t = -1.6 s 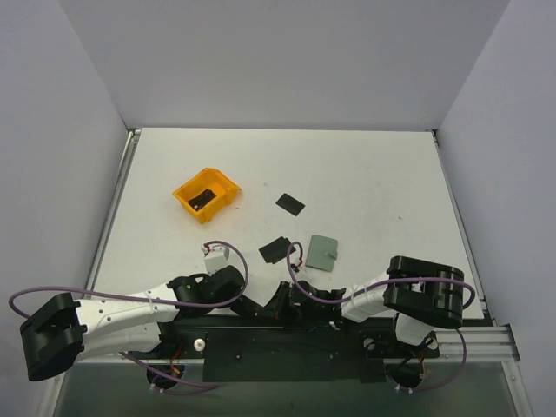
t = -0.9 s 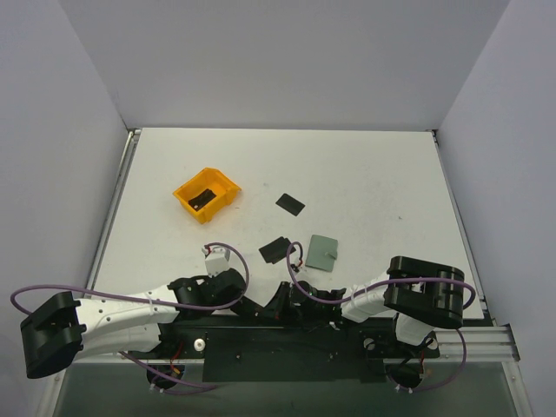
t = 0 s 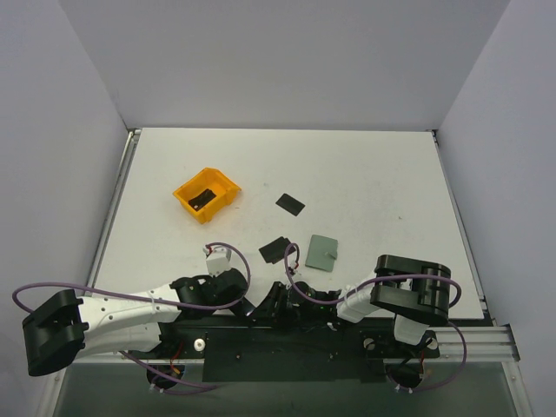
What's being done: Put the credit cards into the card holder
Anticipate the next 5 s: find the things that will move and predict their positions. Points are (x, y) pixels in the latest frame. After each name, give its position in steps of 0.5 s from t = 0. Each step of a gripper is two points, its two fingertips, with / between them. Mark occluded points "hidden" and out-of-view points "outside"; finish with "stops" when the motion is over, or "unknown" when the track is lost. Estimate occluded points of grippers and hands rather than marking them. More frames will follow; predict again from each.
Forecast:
black credit card: (246, 309) (249, 307) (252, 306) (255, 304) (268, 266) (285, 217) (276, 206) (270, 207) (270, 207) (270, 207) (283, 220)
robot's left gripper: (238, 296)/(239, 296) (240, 299)/(241, 299) (240, 299)/(241, 299) (237, 299)/(238, 299) (227, 265)/(245, 261) (233, 221)/(252, 218) (251, 213)/(266, 214) (258, 209)/(267, 209) (266, 208)/(267, 208) (264, 209)/(264, 209) (286, 228)/(287, 228)
robot's right gripper: (252, 316)/(257, 320) (259, 316)/(265, 319) (255, 318)/(261, 321) (262, 317)/(262, 317) (276, 282)/(276, 282) (300, 221)/(300, 221) (288, 216)/(288, 216) (283, 219)/(283, 219) (284, 220)/(284, 220) (292, 227)/(297, 227) (302, 233)/(310, 227)

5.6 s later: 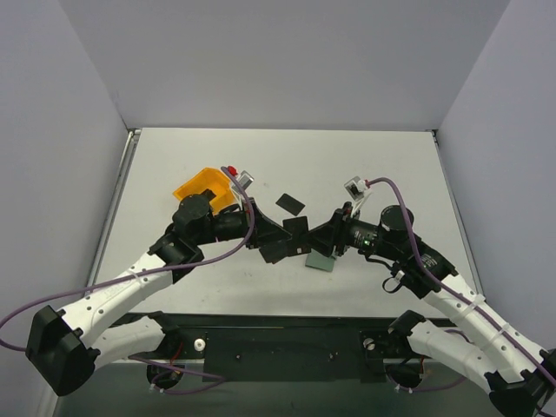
black credit card: (297, 236) (311, 231) (328, 225) (329, 235) (328, 244) (337, 247) (344, 254) (339, 254) (334, 254) (331, 254) (329, 254)
robot's left gripper: (291, 234)/(291, 234) (291, 232)/(293, 234) (284, 217)/(296, 221) (299, 246)/(300, 246) (308, 250)/(308, 250) (319, 250)/(319, 250) (319, 250)/(319, 250) (316, 249)/(316, 249) (304, 248)/(304, 248) stops
robot's right gripper: (301, 237)/(305, 233) (299, 234)/(299, 234) (329, 223)/(329, 223) (324, 234)/(324, 234) (327, 242)/(327, 242) (339, 246)/(339, 246) (344, 252)/(344, 252) (337, 252)/(337, 252) (334, 253)/(334, 253) (332, 252)/(332, 252) (328, 254)/(328, 254)

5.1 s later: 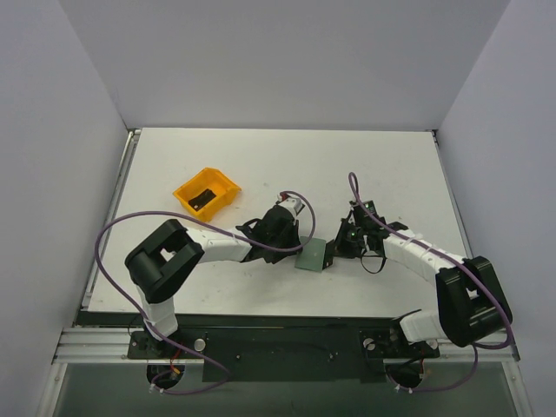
black credit card: (328, 255) (327, 251) (318, 248) (301, 249) (291, 251) (289, 252) (292, 248) (302, 240) (311, 239) (314, 241) (317, 242)
green card holder: (311, 254) (310, 253) (309, 252) (305, 252) (296, 252) (294, 255) (294, 254) (295, 253) (297, 252) stops
robot's left gripper: (301, 248)/(301, 248) (302, 249)/(302, 249) (303, 249)/(303, 249) (293, 257)/(293, 257) (269, 261)/(269, 261) (270, 257)/(270, 257) (276, 255)/(276, 255) stops
robot's right gripper: (328, 253)/(328, 253) (326, 252)/(326, 252) (317, 247)/(317, 247) (298, 245)/(298, 245) (289, 251)/(289, 251) (288, 251)/(288, 251) (289, 250)/(289, 250) (304, 239)/(304, 239) (311, 236)/(311, 236) (313, 239)/(313, 239) (317, 240)/(317, 240)

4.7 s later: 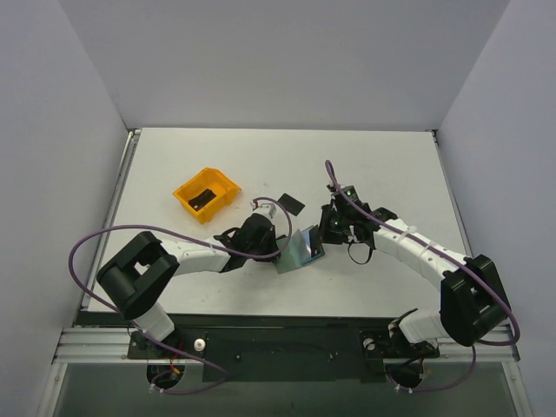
black credit card: (315, 242) (319, 242) (319, 246) (312, 247) (306, 246) (304, 246) (303, 246) (302, 247) (304, 247) (308, 247) (314, 247)
robot's left gripper: (279, 253)/(279, 253) (280, 253)/(280, 253) (280, 253)/(280, 253) (280, 253)/(280, 253) (280, 252)/(280, 252) (292, 218)/(292, 218) (301, 234)/(301, 234) (296, 240)/(296, 240) (294, 243)/(294, 243) (291, 245)/(291, 245) (289, 246)/(289, 246)
robot's right gripper: (315, 240)/(315, 240) (319, 240)/(319, 240) (319, 243)/(319, 243) (313, 246)/(313, 246) (306, 245)/(306, 245) (304, 245)/(304, 245) (303, 245)/(303, 245) (302, 245)/(302, 245) (304, 246)/(304, 246) (310, 246)/(310, 246) (316, 246)/(316, 246)

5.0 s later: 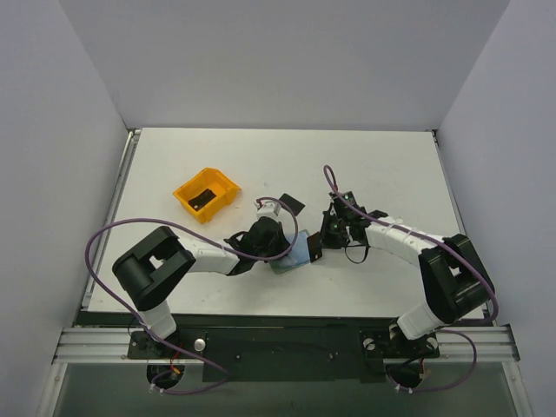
black credit card: (314, 247) (319, 248) (321, 248) (316, 242) (305, 251) (303, 253) (298, 253) (290, 257) (286, 260) (289, 257) (296, 253)
robot's left gripper: (289, 246)/(289, 246) (287, 248)/(287, 248) (283, 252)/(283, 252) (284, 253)/(284, 253) (284, 253)/(284, 253) (284, 253)/(284, 253) (283, 254)/(283, 254) (277, 245)/(277, 245) (272, 250)/(272, 250) (277, 254)/(277, 254) (280, 254)/(280, 254)
robot's right gripper: (316, 246)/(316, 246) (321, 246)/(321, 246) (322, 245)/(322, 245) (316, 240)/(316, 240) (306, 249)/(306, 249) (302, 252)/(302, 252) (295, 252)/(295, 252) (289, 255)/(289, 255) (283, 262)/(283, 262) (288, 253)/(288, 253) (299, 244)/(299, 244)

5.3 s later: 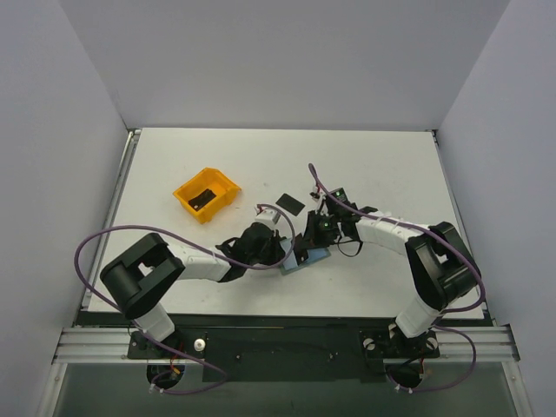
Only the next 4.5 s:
black credit card: (301, 249) (310, 249) (316, 252) (314, 245) (312, 246) (310, 245) (307, 243) (304, 244) stops
robot's left gripper: (283, 253)/(283, 253) (288, 249)/(288, 249) (292, 245)/(292, 245) (291, 244)/(291, 244) (291, 244)/(291, 244) (291, 243)/(291, 243) (291, 242)/(291, 242) (291, 241)/(291, 241) (279, 244)/(282, 245) (276, 246)/(279, 247)
robot's right gripper: (300, 247)/(300, 247) (311, 247)/(311, 247) (316, 253)/(316, 253) (317, 240)/(317, 240) (312, 246)/(312, 246) (310, 245)/(310, 245) (308, 242)/(308, 242) (304, 244)/(304, 244) stops

